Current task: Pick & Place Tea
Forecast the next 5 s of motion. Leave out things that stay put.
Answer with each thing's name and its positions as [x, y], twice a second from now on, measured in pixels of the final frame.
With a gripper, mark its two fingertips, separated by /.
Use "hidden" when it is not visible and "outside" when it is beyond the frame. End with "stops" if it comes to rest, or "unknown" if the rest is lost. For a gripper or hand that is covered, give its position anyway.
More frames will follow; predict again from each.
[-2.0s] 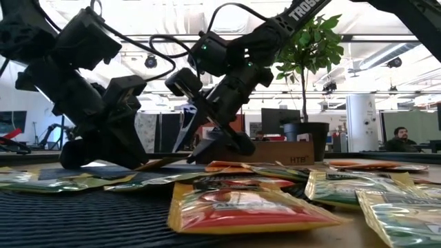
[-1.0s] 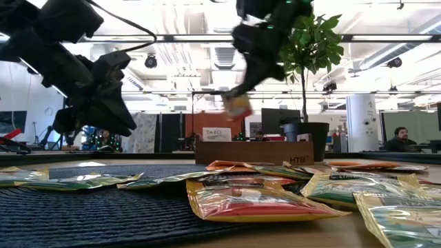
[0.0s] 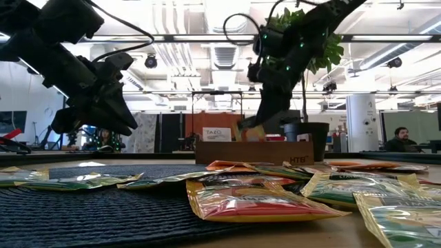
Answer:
red tea packet: [251, 136] [250, 143] [251, 143] [247, 141] [247, 142] [247, 142] [247, 142] [244, 142] [235, 142] [226, 143] [222, 143]
wooden tea box: [254, 152] [254, 152] [256, 152] [252, 152] [252, 152] [252, 152] [252, 152] [247, 152] [237, 152] [226, 152] [222, 152]
robot's right gripper: [255, 125]/[255, 125] [257, 137]/[257, 137] [258, 138]/[258, 138] [253, 134]/[253, 134] [255, 125]/[257, 124] [316, 118]/[316, 125] [325, 123]/[332, 124] [298, 142]/[304, 145] [305, 130]/[310, 131] [360, 104]/[360, 111] [412, 109]/[397, 121]

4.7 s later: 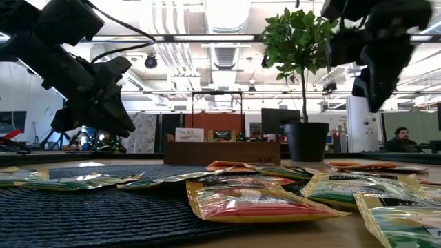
green tea packet: [174, 179] [174, 179] [174, 179] [174, 179] [181, 179] [188, 180] [200, 176] [214, 163] [235, 128] [260, 97] [255, 112]
green tea packet: [80, 182] [80, 182] [80, 182] [80, 182] [82, 182] [83, 183] [95, 182] [116, 180] [122, 179] stops
green tea packet: [14, 177] [14, 177] [14, 177] [14, 177] [14, 178] [14, 179] [22, 178] [38, 177] [42, 176] stops
dark blue woven placemat: [131, 200] [131, 200] [131, 200] [131, 200] [131, 200] [132, 201] [136, 200] [145, 197] [148, 195] stops
red tea packet: [260, 201] [260, 201] [260, 201] [260, 201] [270, 201] [280, 201] [290, 198] [299, 192] [302, 191] stops
robot's left gripper: [128, 134]/[134, 130] [129, 134]/[133, 128] [81, 126]/[83, 116] [107, 81]/[108, 67] [138, 130]/[139, 116] [135, 174]/[136, 166] [163, 188]/[167, 180] [178, 182]/[183, 176] [143, 162]/[147, 154] [148, 93]/[153, 81] [161, 60]/[167, 47]
robot's right gripper: [381, 102]/[376, 111] outside/[431, 132] [363, 116]/[354, 129] [341, 115]/[338, 130] [242, 94]/[255, 121] [245, 160]/[263, 179] [229, 153]/[248, 173] [237, 155]/[242, 161] [249, 100]/[249, 100] [270, 91]/[270, 91] [259, 105]/[259, 105]

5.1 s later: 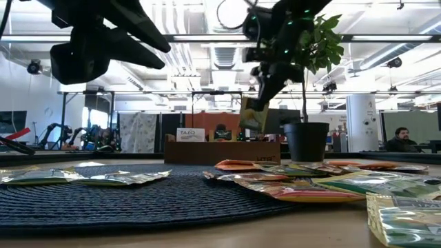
green tea packet: [254, 115] [252, 132] [249, 138] [247, 138] stops
green tea packet: [124, 178] [124, 178] [124, 178] [124, 178] [124, 178] [124, 178] [124, 178] [124, 178] [125, 178] [133, 178] [141, 177]
green tea packet: [44, 176] [44, 176] [44, 176] [44, 176] [44, 176] [44, 176] [44, 176] [44, 176] [45, 176] [50, 177] [62, 176]
dark blue woven placemat: [149, 195] [149, 195] [149, 195] [149, 195] [149, 195] [149, 195] [149, 195] [149, 195] [149, 195] [153, 196] [159, 192]
red tea packet: [302, 191] [302, 191] [302, 191] [302, 191] [302, 191] [302, 191] [302, 191] [302, 191] [306, 190] [319, 188] [321, 187]
robot's left gripper: [161, 60]/[167, 46] [163, 60]/[169, 47] [162, 63]/[168, 50] [162, 64]/[168, 51] [161, 66]/[167, 53] [161, 66]/[167, 53] [148, 77]/[153, 66] [71, 131]/[70, 120] [92, 178]/[94, 174] [108, 184]/[112, 181] [117, 179]/[122, 175]
robot's right gripper: [258, 109]/[258, 109] [255, 126]/[255, 126] [257, 132]/[257, 132] [250, 132]/[250, 132] [250, 132]/[250, 132] [246, 125]/[244, 123] [244, 84]/[243, 85] [227, 80]/[228, 88] [197, 123]/[201, 132] [186, 140]/[192, 150] [179, 162]/[186, 171]

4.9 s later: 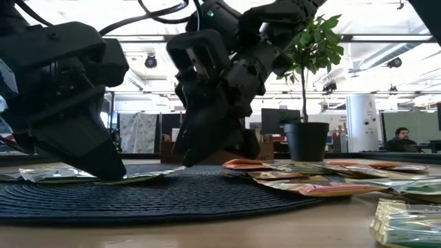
green tea packet: [141, 177] [142, 177] [144, 177] [143, 177] [137, 177] [140, 174] [148, 168] [152, 164] [150, 164] [153, 167] [156, 170]
green tea packet: [61, 176] [63, 175] [64, 175] [65, 175] [66, 175] [67, 175] [67, 175] [67, 175] [68, 175] [75, 173] [81, 172]
dark blue woven placemat: [158, 192] [159, 192] [160, 192] [161, 191] [162, 191] [162, 191] [162, 191] [162, 191] [163, 191] [166, 189] [169, 188]
robot's left gripper: [116, 180]/[120, 177] [120, 177]/[125, 173] [120, 177]/[125, 173] [127, 175]/[132, 171] [132, 169]/[137, 164] [137, 146]/[142, 140] [129, 151]/[133, 144] [122, 166]/[127, 161] [125, 173]/[130, 167] [128, 176]/[133, 171] [132, 175]/[137, 169]
robot's right gripper: [180, 154]/[187, 164] [174, 153]/[181, 162] [184, 161]/[191, 169] [170, 158]/[177, 167] [172, 161]/[176, 165] [180, 156]/[180, 156] [184, 144]/[184, 144] [186, 144]/[186, 144] [179, 136]/[179, 136] [176, 131]/[181, 138] [186, 149]/[199, 163]

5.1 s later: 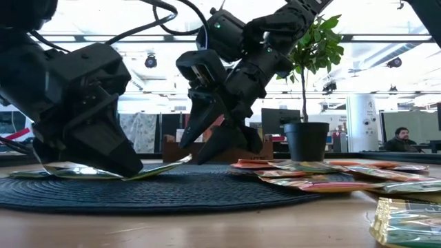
green tea packet: [157, 170] [165, 170] [166, 171] [164, 171] [163, 167] [177, 148] [212, 112] [237, 109] [249, 126] [248, 132] [250, 137]
green tea packet: [83, 172] [92, 171] stops
robot's left gripper: [135, 173]/[141, 168] [145, 169]/[151, 164] [145, 173]/[151, 167] [143, 176]/[148, 171] [145, 176]/[150, 170] [147, 172]/[152, 167] [155, 85]/[159, 77] [150, 65]/[155, 57] [150, 65]/[155, 57] [148, 68]/[153, 61] [147, 71]/[151, 63]
robot's right gripper: [184, 148]/[198, 162] [188, 151]/[198, 163] [186, 161]/[197, 171] [179, 153]/[193, 169] [160, 134]/[171, 153] [175, 155]/[177, 157] [198, 108]/[198, 108] [254, 89]/[254, 89] [251, 118]/[251, 118] [251, 125]/[251, 125] [251, 132]/[251, 132]

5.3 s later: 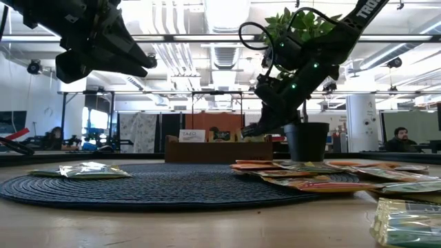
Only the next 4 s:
green tea packet: [95, 171] [95, 171] [95, 171] [95, 171] [95, 171] [95, 171] [95, 171] [96, 170] [105, 168]
dark blue woven placemat: [177, 185] [177, 185] [177, 185] [177, 185] [177, 185] [177, 185] [177, 185] [177, 185] [187, 184]
robot's left gripper: [146, 72]/[150, 64] [145, 73]/[150, 65] [144, 74]/[149, 67] [143, 77]/[148, 71] [141, 83]/[146, 76] [141, 83]/[146, 76] [114, 107]/[118, 100] [60, 144]/[64, 134] [79, 177]/[86, 170]
robot's right gripper: [254, 135]/[254, 135] [252, 133]/[255, 133] [255, 131]/[257, 130] [253, 128]/[253, 128] [254, 151]/[254, 151] [253, 148]/[253, 148] [233, 102]/[233, 102] [209, 97]/[210, 100] [166, 115]/[171, 126]

